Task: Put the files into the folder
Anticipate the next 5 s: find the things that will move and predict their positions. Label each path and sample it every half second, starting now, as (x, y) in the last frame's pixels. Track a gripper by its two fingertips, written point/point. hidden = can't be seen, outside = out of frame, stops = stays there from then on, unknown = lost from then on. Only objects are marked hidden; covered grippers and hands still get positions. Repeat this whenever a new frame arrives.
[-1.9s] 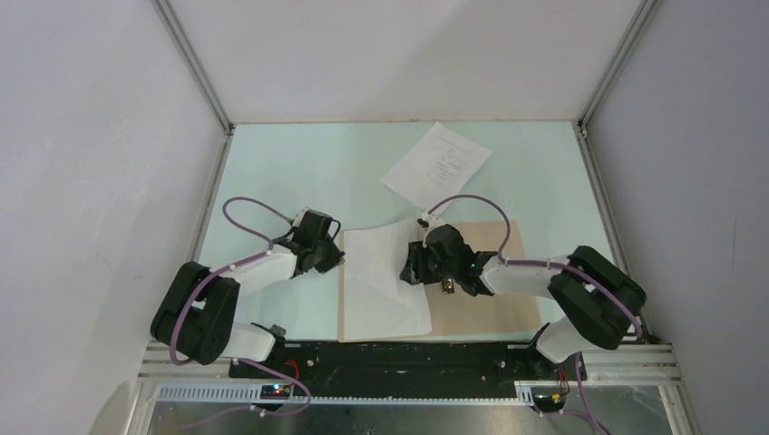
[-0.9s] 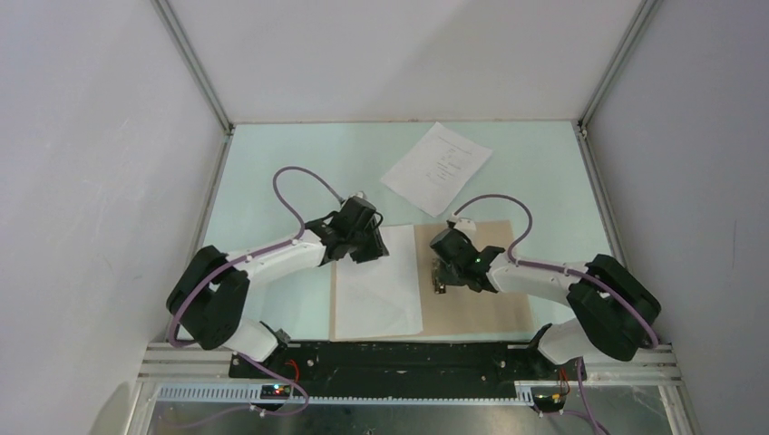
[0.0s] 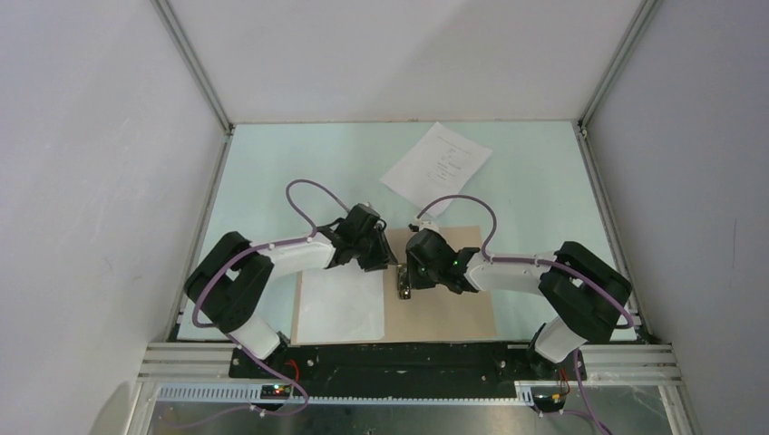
robot's left gripper: (388, 265)/(397, 261) (388, 264)/(396, 262) (394, 266)/(401, 266) (398, 263)/(398, 263) stops
robot's right gripper: (407, 281)/(411, 281) (413, 267)/(418, 267) (420, 265)/(426, 265) (422, 267)/(428, 267) (416, 275)/(422, 274) (408, 290)/(413, 289) (410, 287)/(413, 287) (411, 288)/(411, 288) (414, 290)/(414, 290) (415, 290)/(415, 290) (415, 286)/(421, 287)

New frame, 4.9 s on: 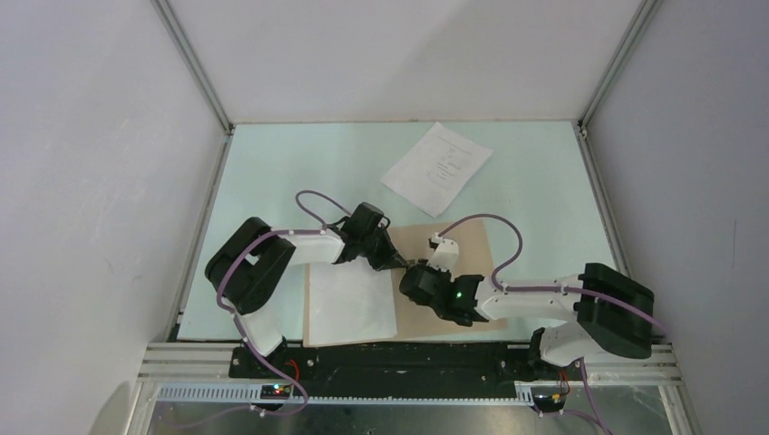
open brown folder with metal clip: (402, 282) (402, 282) (399, 282) (399, 282) (401, 263) (397, 252) (396, 250) (396, 250) (396, 253) (395, 271) (395, 278)
blank white sheet: (351, 287) (351, 287) (347, 286) (347, 286) (350, 271) (348, 258) (347, 255) (347, 255) (346, 257) (344, 274) (344, 280)
robot's left gripper: (402, 266)/(402, 266) (403, 264)/(403, 264) (392, 264)/(401, 261) (390, 243)/(410, 239) (360, 221)/(382, 214) (353, 232)/(376, 226) (353, 232)/(376, 227) (392, 261)/(406, 261) (403, 257)/(407, 257) (403, 255)/(406, 255) (387, 231)/(396, 230)
robot's right gripper: (415, 286)/(421, 287) (426, 282)/(434, 282) (417, 281)/(424, 281) (408, 288)/(411, 288) (400, 263)/(403, 264) (391, 238)/(395, 239) (392, 219)/(399, 220) (396, 203)/(398, 203) (395, 228)/(395, 228) (393, 251)/(393, 251) (405, 231)/(411, 233)

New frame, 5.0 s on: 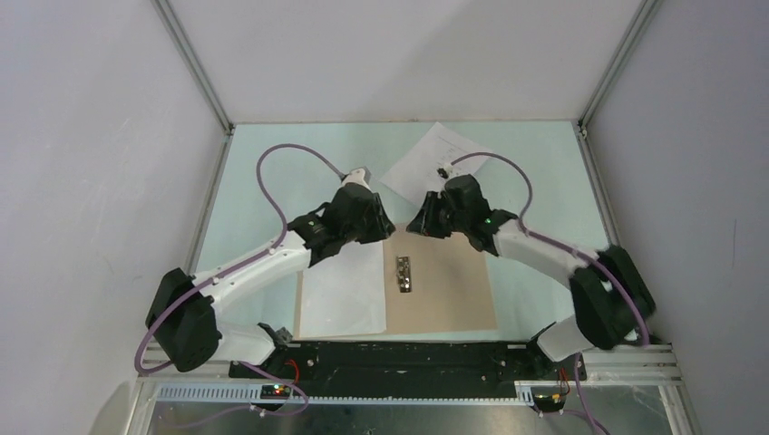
robot's left gripper: (384, 229)/(393, 227) (357, 220)/(366, 217) (357, 221)/(365, 217) (357, 220)/(365, 217) (357, 221)/(365, 217) (356, 209)/(377, 200) (383, 147)/(409, 141) (384, 151)/(405, 139) (386, 161)/(405, 144) (390, 172)/(411, 156) (401, 181)/(423, 167)
robot's right gripper: (408, 229)/(412, 230) (406, 296)/(406, 296) (395, 285)/(395, 285) (399, 270)/(399, 270) (392, 256)/(392, 256) (399, 234)/(410, 238) (444, 190)/(460, 206) (457, 182)/(470, 201) (455, 177)/(469, 195) (451, 173)/(466, 191) (465, 178)/(481, 196)

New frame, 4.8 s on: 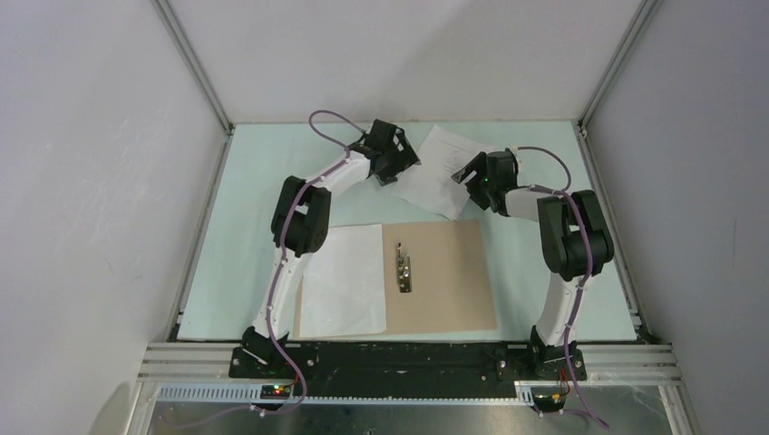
printed white sheet: (442, 172) (446, 171) (449, 170) (451, 168) (469, 177) (464, 256) (460, 266) (454, 263) (450, 256) (446, 257) (445, 262)
robot's left gripper: (398, 179)/(420, 164) (403, 183)/(424, 169) (406, 185)/(424, 174) (405, 187)/(424, 176) (377, 193)/(402, 182) (371, 246)/(393, 240) (370, 261)/(388, 257) (379, 268)/(389, 267) (383, 271)/(388, 270) stops
robot's right gripper: (456, 176)/(472, 194) (466, 179)/(483, 197) (451, 177)/(465, 193) (459, 187)/(459, 187) (476, 169)/(476, 169) (481, 277)/(481, 277) (480, 290)/(480, 290) (468, 288)/(468, 288) (466, 277)/(466, 277) (462, 277)/(462, 277) (468, 282)/(468, 282)

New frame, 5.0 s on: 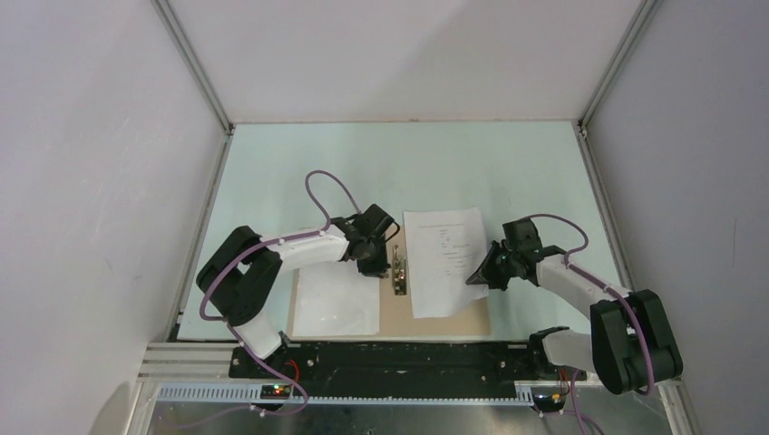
printed white sheet: (446, 262) (442, 257) (444, 248) (448, 238) (456, 226) (459, 220) (454, 223) (459, 227) (464, 223) stops
robot's right gripper: (468, 281)/(468, 281) (460, 277)/(460, 277) (466, 275)/(466, 275) (462, 261)/(462, 261) (468, 252)/(468, 252) (470, 243)/(470, 243) (471, 247)/(471, 247) (468, 252)/(468, 252) (475, 246)/(475, 246) (467, 245)/(467, 245) (468, 251)/(468, 251)

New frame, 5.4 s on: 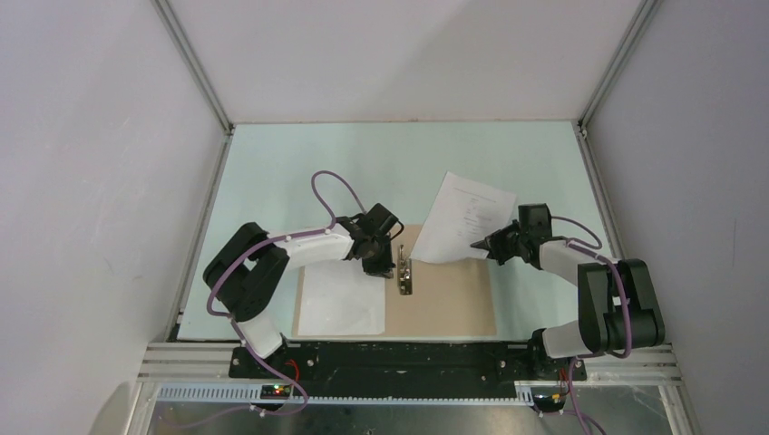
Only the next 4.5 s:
printed white sheet: (464, 220) (465, 216) (464, 221) (467, 230) (463, 242) (458, 256) (457, 266) (453, 266) (450, 264) (459, 254)
robot's right gripper: (473, 245)/(473, 245) (470, 242)/(470, 242) (471, 247)/(471, 247) (472, 256)/(472, 256) (470, 269)/(470, 269) (475, 281)/(475, 281) (477, 287)/(477, 287) (472, 290)/(472, 290) (474, 275)/(474, 275) (468, 241)/(468, 241)

